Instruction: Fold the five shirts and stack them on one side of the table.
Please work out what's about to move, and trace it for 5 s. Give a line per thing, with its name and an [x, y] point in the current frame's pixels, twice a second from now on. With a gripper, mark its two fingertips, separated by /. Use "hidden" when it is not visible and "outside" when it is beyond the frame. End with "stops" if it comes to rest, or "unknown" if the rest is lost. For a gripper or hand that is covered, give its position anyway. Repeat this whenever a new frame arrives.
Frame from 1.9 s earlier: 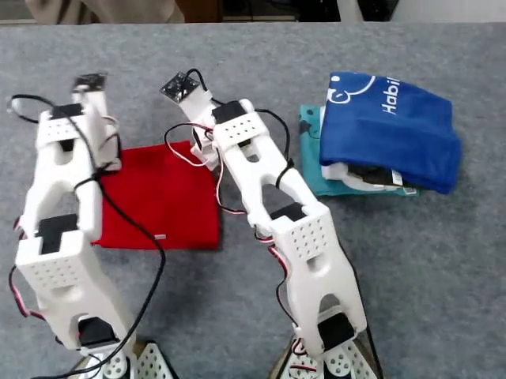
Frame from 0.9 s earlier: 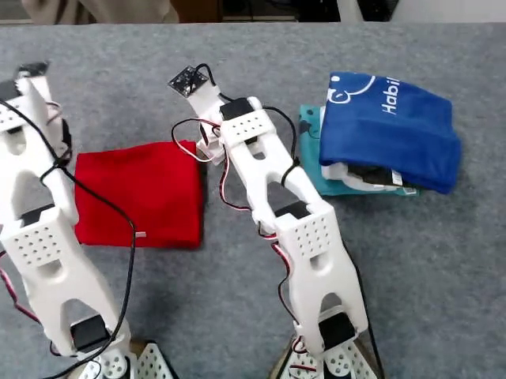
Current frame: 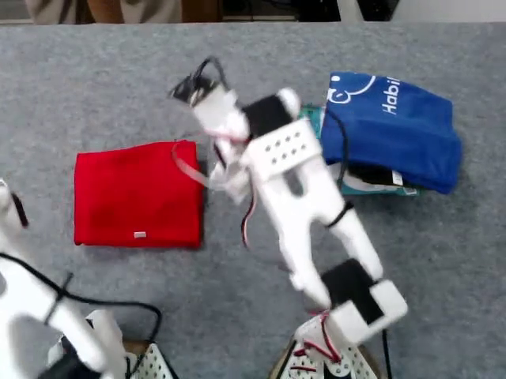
folded red shirt: [138, 197] [138, 197] [138, 197] [138, 194] [164, 179] [267, 112] [364, 83] [379, 98] [378, 110] stops
left gripper: [11, 234]/[23, 226] [33, 267]/[43, 261] [32, 268]/[41, 262] [32, 268]/[41, 262] [32, 268]/[41, 262] [32, 268]/[41, 262] [33, 267]/[43, 261] [42, 265]/[51, 261] [47, 265]/[57, 260] [69, 261]/[78, 258] [101, 262]/[110, 261]
right gripper: [225, 187]/[243, 178] [182, 208]/[202, 199] [153, 200]/[172, 187] [161, 183]/[168, 178] [195, 156]/[201, 152] [278, 92]/[285, 91] [379, 77]/[387, 78] [421, 94]/[428, 96] [416, 104]/[432, 109] [407, 123]/[424, 127] [385, 163]/[403, 165]

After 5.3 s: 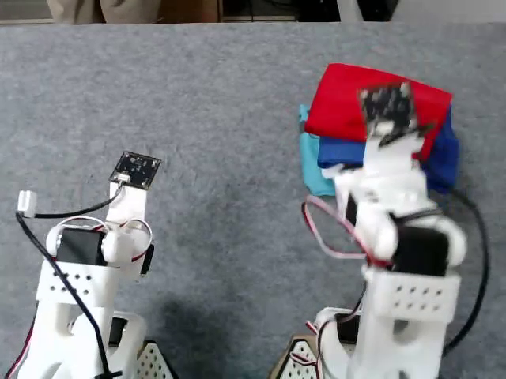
left gripper: [130, 265]/[139, 267] [139, 270]/[148, 272] [136, 273]/[145, 274] [133, 276]/[142, 277] [130, 283]/[138, 285] stops
right gripper: [360, 207]/[377, 205] [313, 243]/[323, 240] [310, 253]/[319, 250] [307, 264]/[315, 261] stops

